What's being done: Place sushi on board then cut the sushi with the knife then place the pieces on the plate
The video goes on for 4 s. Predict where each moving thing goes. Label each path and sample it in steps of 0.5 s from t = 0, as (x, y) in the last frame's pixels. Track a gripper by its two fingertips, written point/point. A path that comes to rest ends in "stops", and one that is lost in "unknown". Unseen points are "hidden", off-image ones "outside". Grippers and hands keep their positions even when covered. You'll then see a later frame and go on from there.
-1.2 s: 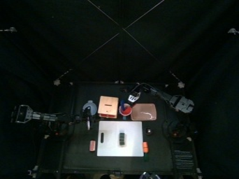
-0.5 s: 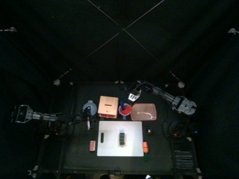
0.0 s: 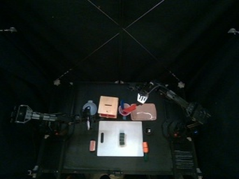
red knife with black handle: (131, 108) (130, 114) (129, 120) (128, 125) (127, 129) (125, 129) stops
robot's left gripper: (102, 118)/(102, 118) (103, 120)/(103, 120) (103, 122)/(103, 122) (104, 122)/(103, 128) (107, 123)/(106, 132) (114, 126)/(113, 135) (115, 126)/(114, 134) (115, 127)/(115, 133) (116, 127)/(115, 133)
robot's right gripper: (137, 105)/(137, 104) (139, 113)/(139, 112) (138, 120)/(139, 120) (136, 127)/(136, 126) (133, 130)/(133, 129) (132, 130)/(132, 130) stops

